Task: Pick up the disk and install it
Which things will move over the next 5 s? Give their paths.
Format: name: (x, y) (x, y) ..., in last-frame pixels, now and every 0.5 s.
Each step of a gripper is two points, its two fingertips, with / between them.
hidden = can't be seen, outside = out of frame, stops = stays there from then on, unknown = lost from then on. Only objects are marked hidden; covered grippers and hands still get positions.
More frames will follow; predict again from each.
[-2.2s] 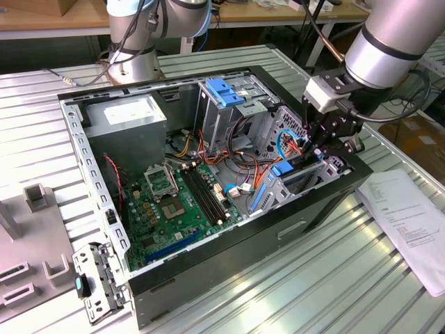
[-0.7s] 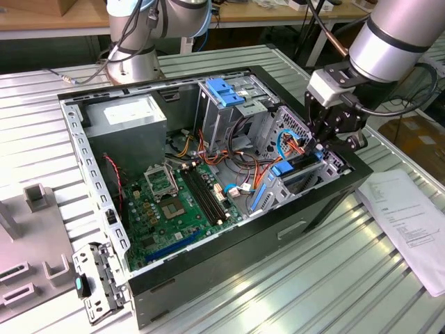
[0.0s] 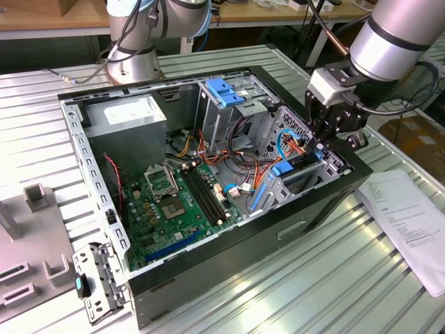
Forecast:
gripper: (314, 147)/(315, 148) (316, 142)/(317, 142) (312, 140)/(313, 141) (306, 134)/(306, 135) (304, 133)/(309, 139) (301, 132)/(309, 140) (296, 133)/(303, 141) (297, 138)/(300, 140) (295, 139)/(298, 142) (295, 140)/(297, 142) (298, 148)/(300, 150)

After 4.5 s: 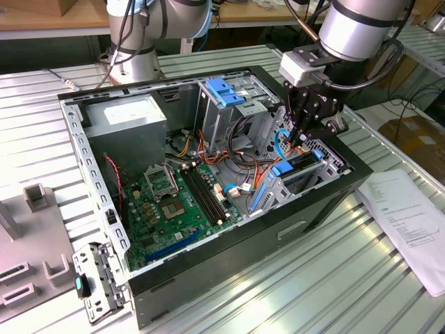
gripper: (295, 140)/(297, 142) (298, 148)/(300, 150) (300, 149)/(302, 152) stops

